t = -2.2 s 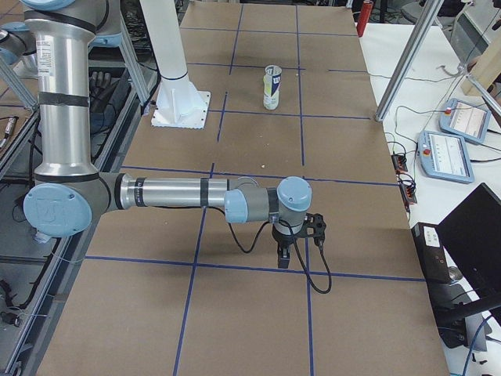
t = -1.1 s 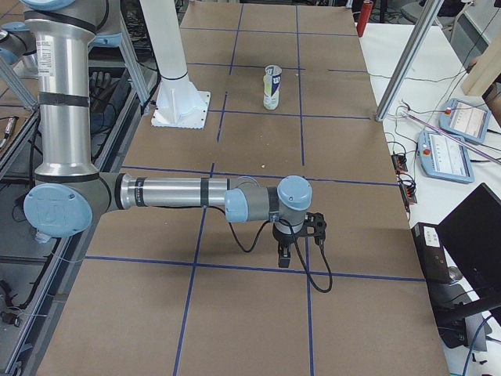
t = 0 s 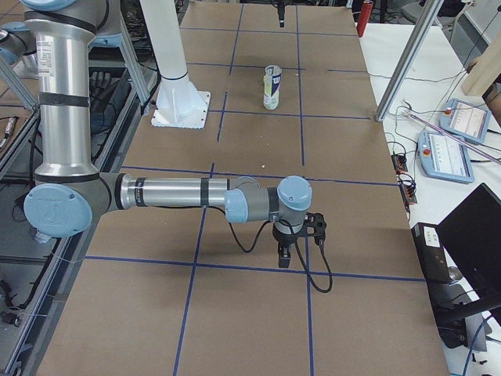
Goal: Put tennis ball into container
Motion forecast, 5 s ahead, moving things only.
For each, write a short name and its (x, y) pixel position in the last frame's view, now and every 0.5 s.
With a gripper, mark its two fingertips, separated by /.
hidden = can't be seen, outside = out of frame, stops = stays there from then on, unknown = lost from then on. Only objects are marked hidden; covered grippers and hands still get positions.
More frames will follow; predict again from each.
yellow tennis ball: hidden hidden hidden hidden hidden hidden hidden (279, 41) (279, 39) (277, 48) (276, 56)
left gripper: (282, 27)/(282, 23) (280, 51)/(279, 47) (275, 71)/(275, 65) (272, 77)/(272, 71) (270, 82)/(270, 76) (271, 83)/(271, 77) (275, 66)/(274, 61) (280, 47)/(279, 42) (281, 45)/(279, 40) (279, 54)/(277, 49) (278, 63)/(276, 57)

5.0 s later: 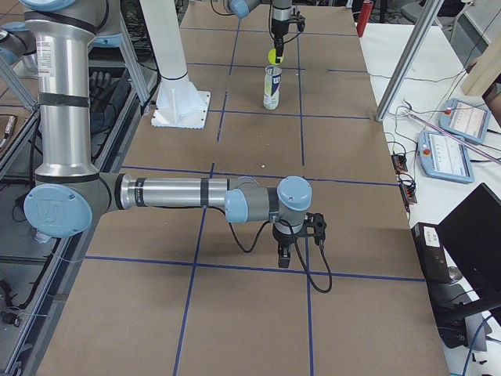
yellow tennis ball: (276, 56) (273, 60) (273, 70) (272, 74) stops

